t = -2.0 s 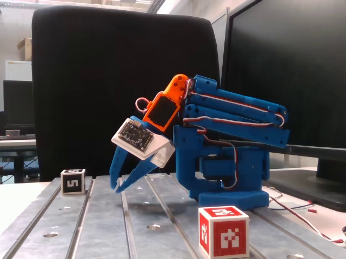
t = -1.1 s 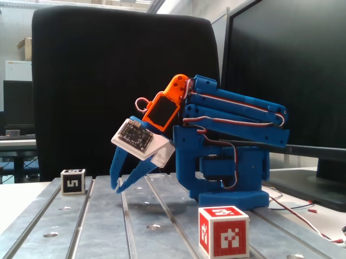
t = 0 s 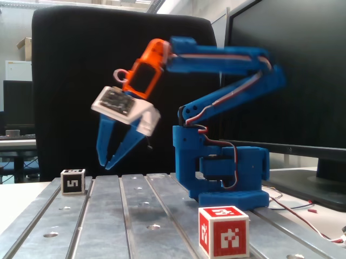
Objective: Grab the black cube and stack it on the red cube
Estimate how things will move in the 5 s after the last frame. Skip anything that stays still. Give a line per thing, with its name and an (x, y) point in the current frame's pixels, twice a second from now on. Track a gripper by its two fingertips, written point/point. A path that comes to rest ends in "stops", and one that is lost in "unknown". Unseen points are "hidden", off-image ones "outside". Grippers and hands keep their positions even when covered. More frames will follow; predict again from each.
gripper: (94, 164)/(94, 164) (80, 156)/(80, 156) (73, 154)/(73, 154) (70, 157)/(70, 157) (72, 160)/(74, 156) (72, 160)/(75, 156) (76, 170)/(79, 166) (80, 176)/(82, 172) (77, 182)/(79, 177) (78, 186)/(80, 181) (76, 187)/(79, 181)

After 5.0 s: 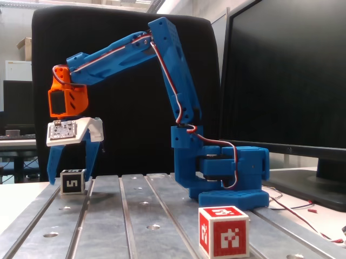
black cube with white markers: (72, 182) (72, 182) (72, 182) (72, 182) (73, 182) (70, 179) (50, 167) (29, 161) (22, 164) (43, 168) (85, 166)
gripper: (76, 187)/(79, 181) (77, 190)/(79, 185) (78, 191)/(80, 186) (78, 191)/(80, 186) (78, 192)/(79, 187) (76, 190)/(77, 185) (61, 175)/(63, 172) (35, 179)/(43, 174) (22, 179)/(39, 173) (36, 186)/(56, 177) (61, 186)/(80, 174)

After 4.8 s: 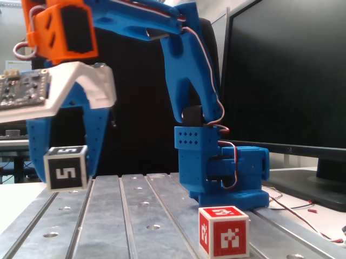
black cube with white markers: (68, 168) (111, 162) (155, 156) (170, 160) (187, 159) (199, 160) (210, 161) (217, 169) (217, 178) (226, 180) (225, 181)
gripper: (57, 186)/(75, 175) (86, 179)/(102, 168) (123, 176)/(135, 167) (138, 180)/(148, 170) (153, 179)/(159, 168) (165, 182)/(171, 173) (163, 184)/(170, 176) (162, 190)/(169, 182) (169, 203)/(175, 192) (171, 205)/(177, 194) (169, 207)/(177, 196)

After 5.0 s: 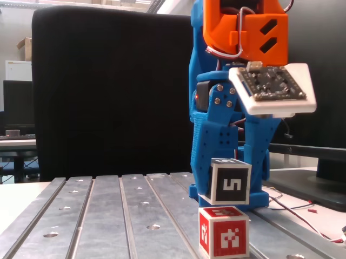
black cube with white markers: (225, 181) (223, 189) stops
gripper: (169, 207)/(177, 196) (169, 210)/(178, 199) (172, 204)/(181, 190) (171, 170)/(179, 160) (126, 135)/(134, 135) (61, 154)/(62, 154) (40, 166)/(40, 166) (40, 179)/(40, 179) (44, 177)/(44, 177) (59, 168)/(59, 168) (65, 164)/(65, 164)

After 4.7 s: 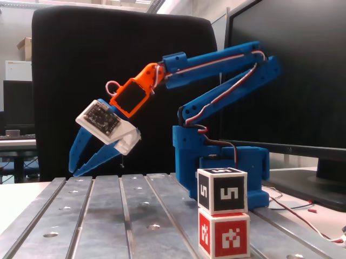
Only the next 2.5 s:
gripper: (62, 166)/(62, 166) (67, 164)/(67, 164) (74, 156)/(74, 156) (83, 158)/(83, 158) (97, 180)/(97, 180) (101, 184)/(101, 184)

